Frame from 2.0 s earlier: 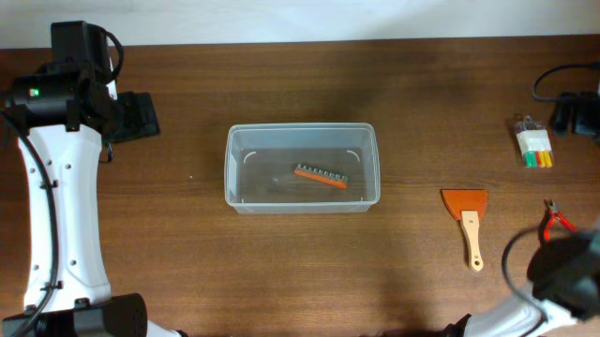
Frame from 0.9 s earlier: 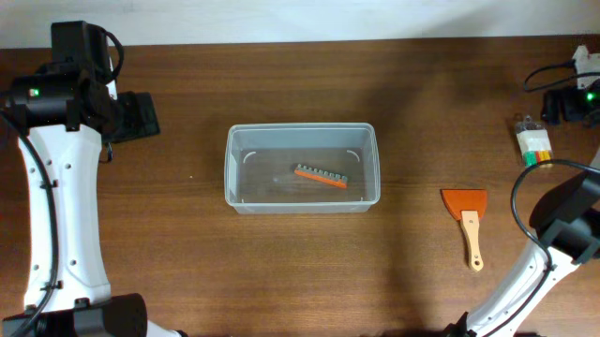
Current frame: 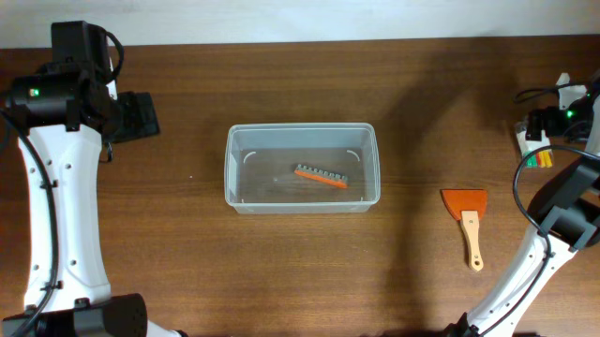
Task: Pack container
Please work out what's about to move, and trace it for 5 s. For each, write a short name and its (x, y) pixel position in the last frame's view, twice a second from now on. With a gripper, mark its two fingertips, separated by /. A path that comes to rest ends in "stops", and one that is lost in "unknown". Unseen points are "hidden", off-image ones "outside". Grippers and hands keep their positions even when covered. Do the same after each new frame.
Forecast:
pack of coloured screwdrivers: (533, 143) (533, 143) (533, 143) (533, 143) (533, 143) (533, 143) (533, 143) (533, 143) (535, 142) (544, 128) (486, 116)
robot's right gripper: (528, 137)/(571, 139) (520, 140)/(561, 142) (519, 137)/(560, 138) (516, 141)/(556, 141) (512, 144)/(551, 144) (510, 145)/(548, 145) (510, 145)/(548, 145) (514, 144)/(546, 145) (519, 144)/(542, 145) (528, 132)/(553, 132) (502, 83)/(530, 76)

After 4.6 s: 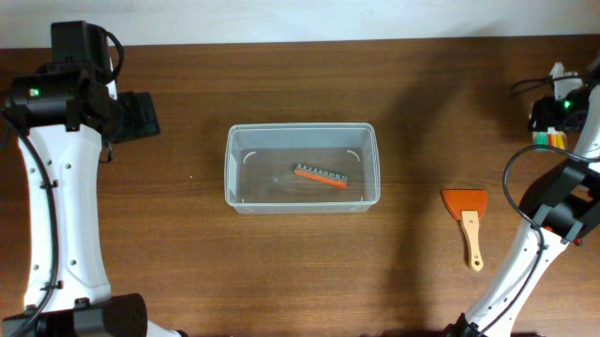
pack of coloured screwdrivers: (547, 124) (471, 114) (395, 105) (334, 123) (313, 165) (310, 180) (303, 190) stops
robot's right gripper: (531, 127)/(555, 127) (486, 76)/(513, 66) (377, 84)/(398, 63) (311, 136)/(323, 112) (305, 179)/(313, 155) (307, 193)/(316, 167) (304, 178)/(316, 142) (407, 101)/(455, 68) (460, 208)/(511, 200) (461, 194)/(511, 184) (451, 203)/(494, 191)

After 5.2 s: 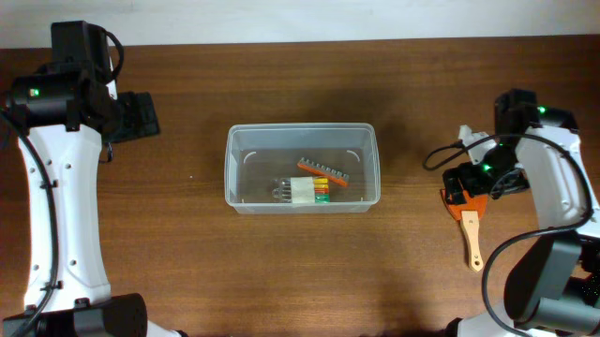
robot's right gripper: (449, 202)/(491, 193) (464, 215)/(506, 215) (455, 240)/(496, 238) (457, 240)/(497, 239) (456, 238)/(497, 237) (454, 243)/(495, 241) (457, 243)/(498, 241) (453, 243)/(494, 239) (448, 239)/(490, 238) (448, 243)/(489, 242) (456, 245)/(481, 244)

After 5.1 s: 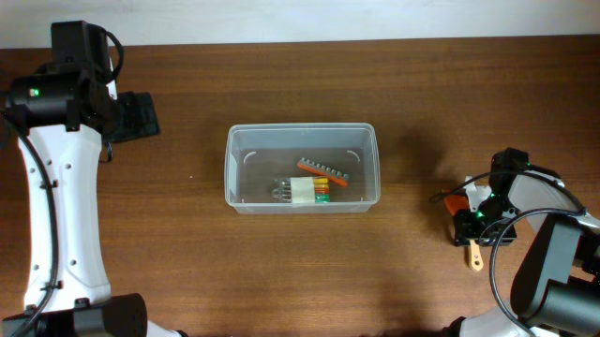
orange scraper with wooden handle: (468, 223) (468, 223) (468, 223) (469, 220) (474, 194) (481, 121) (369, 110) (339, 116) (315, 123) (305, 139) (300, 155)
robot's right gripper: (457, 245)/(480, 245) (463, 246)/(478, 246) (466, 246)/(476, 246) (468, 246)/(474, 245) (481, 213)/(487, 213) (486, 139)/(492, 138) (382, 124)/(385, 119) (350, 121)/(353, 116) (335, 139)/(337, 134) (319, 156)/(321, 151) (319, 164)/(321, 159)

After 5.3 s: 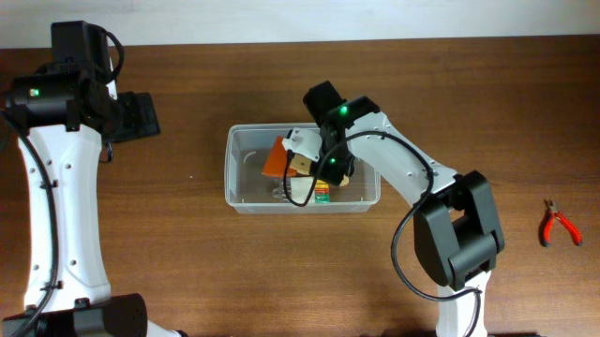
robot's right gripper: (321, 177)/(323, 173) (321, 187)/(326, 175) (314, 179)/(326, 147) (373, 132)/(399, 91) (521, 148)/(579, 150) (576, 169)/outside (549, 200)/(595, 226) (535, 198)/(581, 217) (519, 207)/(562, 224) (517, 209)/(560, 226) (518, 217)/(560, 236)

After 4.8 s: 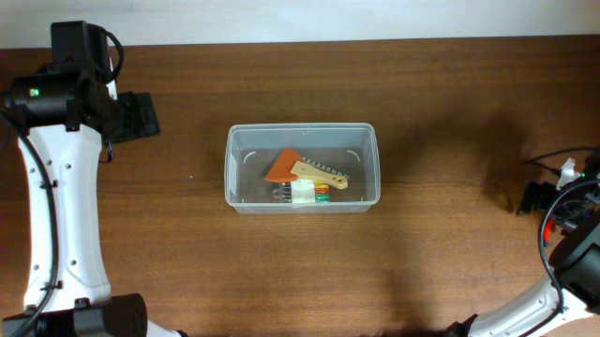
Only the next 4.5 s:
red-handled pliers: (559, 224) (559, 224) (559, 224) (559, 224) (558, 224) (555, 223) (553, 223) (542, 192) (524, 140) (405, 113)
robot's right gripper: (519, 215)/(562, 234) (518, 216)/(561, 235) (519, 216)/(561, 235) (520, 217)/(558, 233) (527, 219)/(552, 230) (533, 222)/(545, 228) (537, 224)/(541, 226) (547, 211)/(550, 213) (503, 146)/(506, 146) (388, 121)/(390, 119)

